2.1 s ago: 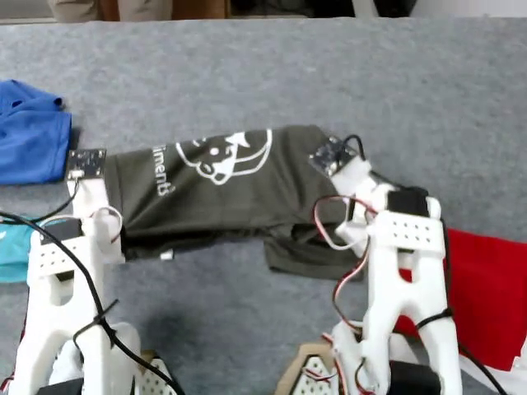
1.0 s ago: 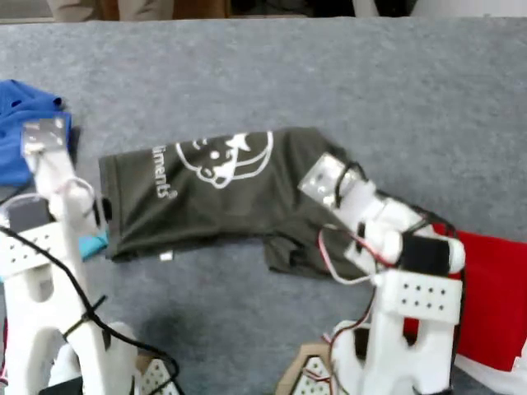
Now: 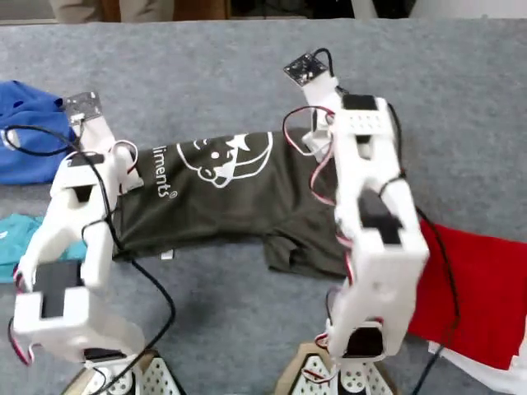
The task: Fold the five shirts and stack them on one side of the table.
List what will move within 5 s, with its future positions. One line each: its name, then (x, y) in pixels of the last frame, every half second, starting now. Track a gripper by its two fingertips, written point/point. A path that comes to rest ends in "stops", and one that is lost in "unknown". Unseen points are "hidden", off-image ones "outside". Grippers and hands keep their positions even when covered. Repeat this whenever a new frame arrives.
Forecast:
left gripper: (135, 190)/(115, 199) (129, 176)/(112, 183) (124, 167)/(112, 172) (122, 166)/(113, 169) (130, 155)/(114, 157) (142, 179)/(123, 180) (144, 222)/(126, 223) (135, 237)/(117, 238) (129, 241)/(111, 242) (117, 263)/(98, 266) (110, 272)/(91, 276)
right gripper: (322, 165)/(335, 157) (330, 147)/(342, 141) (334, 141)/(343, 137) (325, 145)/(332, 141) (331, 136)/(341, 131) (342, 144)/(355, 137) (349, 176)/(362, 168) (354, 200)/(367, 192) (338, 210)/(351, 202) (302, 235)/(315, 225) (285, 251)/(297, 242)

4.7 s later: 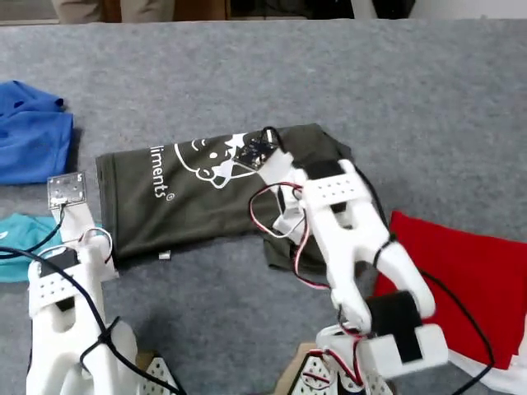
left gripper: (110, 272)/(91, 276) (110, 272)/(91, 276) (110, 272)/(91, 276) (110, 272)/(91, 276) (107, 269)/(88, 273) (109, 249)/(90, 252) (111, 215)/(93, 218) (106, 206)/(88, 209) (103, 221)/(85, 224) (107, 240)/(88, 244) (110, 247)/(91, 251)
right gripper: (291, 241)/(305, 232) (280, 258)/(292, 249) (278, 260)/(287, 253) (274, 256)/(283, 249) (275, 257)/(284, 250) (296, 233)/(306, 225) (334, 191)/(344, 184) (345, 183)/(355, 176) (338, 199)/(348, 191) (326, 253)/(332, 240) (316, 279)/(319, 262)

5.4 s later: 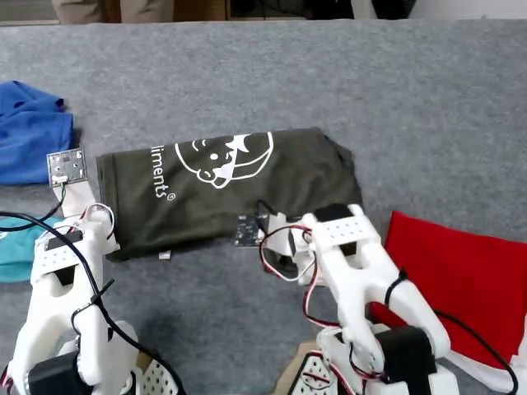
right gripper: (310, 278)/(313, 260) (320, 263)/(322, 256) (310, 217)/(312, 211) (299, 171)/(301, 165) (310, 162)/(314, 151) (315, 218)/(318, 201) (308, 278)/(308, 257) (306, 278)/(305, 261) (308, 252)/(308, 245) (311, 219)/(312, 212) (311, 179)/(313, 172)

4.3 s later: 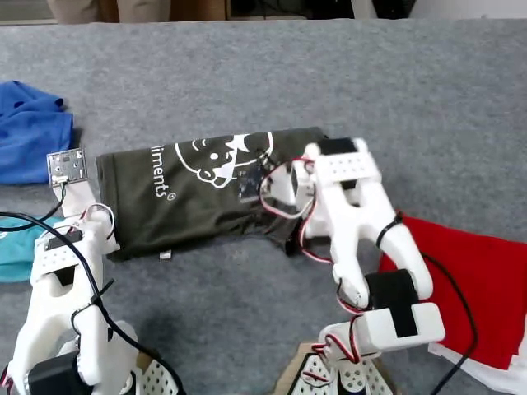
left gripper: (111, 249)/(92, 253) (111, 249)/(92, 253) (111, 249)/(92, 253) (111, 249)/(92, 253) (111, 249)/(92, 253) (112, 238)/(91, 243) (113, 212)/(86, 220) (119, 197)/(87, 207) (123, 196)/(91, 205) (111, 201)/(103, 203) (125, 191)/(119, 192)
right gripper: (311, 235)/(312, 229) (311, 195)/(313, 188) (311, 155)/(314, 147) (306, 173)/(309, 160) (286, 195)/(290, 181) (290, 181)/(296, 168) (338, 137)/(347, 126) (379, 119)/(391, 109) (394, 119)/(406, 109) (394, 119)/(405, 109) (464, 125)/(477, 118)

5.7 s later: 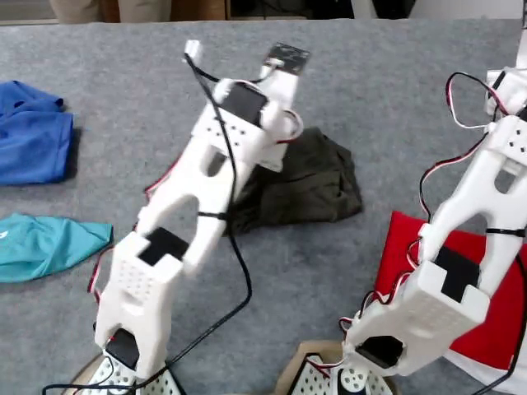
dark olive printed T-shirt: (277, 178) (291, 177) (295, 176) stops
left gripper: (260, 174)/(254, 173) (316, 173)/(310, 171) (315, 165)/(305, 163) (236, 125)/(215, 126) (167, 139)/(155, 144) (167, 137)/(156, 142) (167, 137)/(156, 142) (167, 137)/(156, 142) (168, 137)/(157, 142) (168, 137)/(157, 142) (219, 140)/(208, 143)
right gripper: (503, 122)/(517, 121) (503, 122)/(517, 121) (493, 123)/(507, 121) (420, 131)/(434, 125) (286, 151)/(298, 143) (286, 167)/(297, 160) (316, 182)/(329, 175) (352, 206)/(365, 200) (353, 212)/(367, 206) (344, 214)/(359, 207) (346, 186)/(360, 179)

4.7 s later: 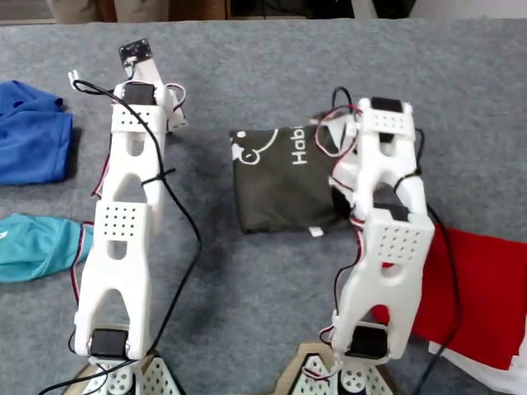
dark olive printed T-shirt: (298, 178) (298, 175) (299, 177) (297, 175) (295, 176) (295, 176) (295, 176) (294, 175) (292, 169) (296, 163) (326, 175)
left gripper: (173, 135)/(162, 139) (250, 144)/(239, 146) (251, 157)/(240, 158) (249, 154)/(236, 155) (237, 132)/(209, 141) (244, 144)/(214, 148) (252, 149)/(221, 152) (249, 150)/(223, 154) (241, 149)/(233, 152) (246, 144)/(239, 147) (276, 157)/(269, 159)
right gripper: (338, 212)/(353, 203) (352, 169)/(365, 163) (361, 166)/(375, 160) (342, 191)/(356, 185) (353, 174)/(366, 169) (359, 216)/(374, 213) (343, 216)/(356, 222) (314, 194)/(325, 202) (316, 185)/(322, 190) (327, 173)/(332, 178) (333, 165)/(338, 170)

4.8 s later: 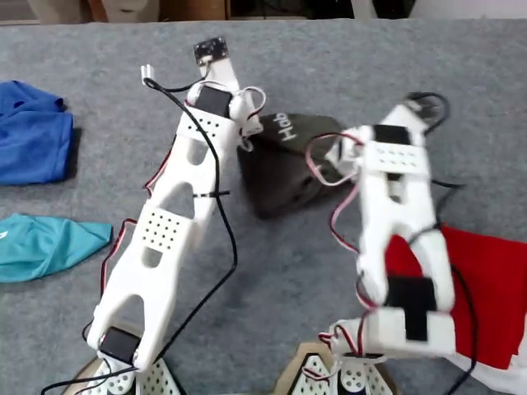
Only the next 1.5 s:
dark olive printed T-shirt: (298, 160) (369, 198) (439, 236) (482, 259)
left gripper: (249, 141)/(242, 144) (316, 180)/(310, 182) (384, 220)/(377, 219) (424, 244)/(417, 242)

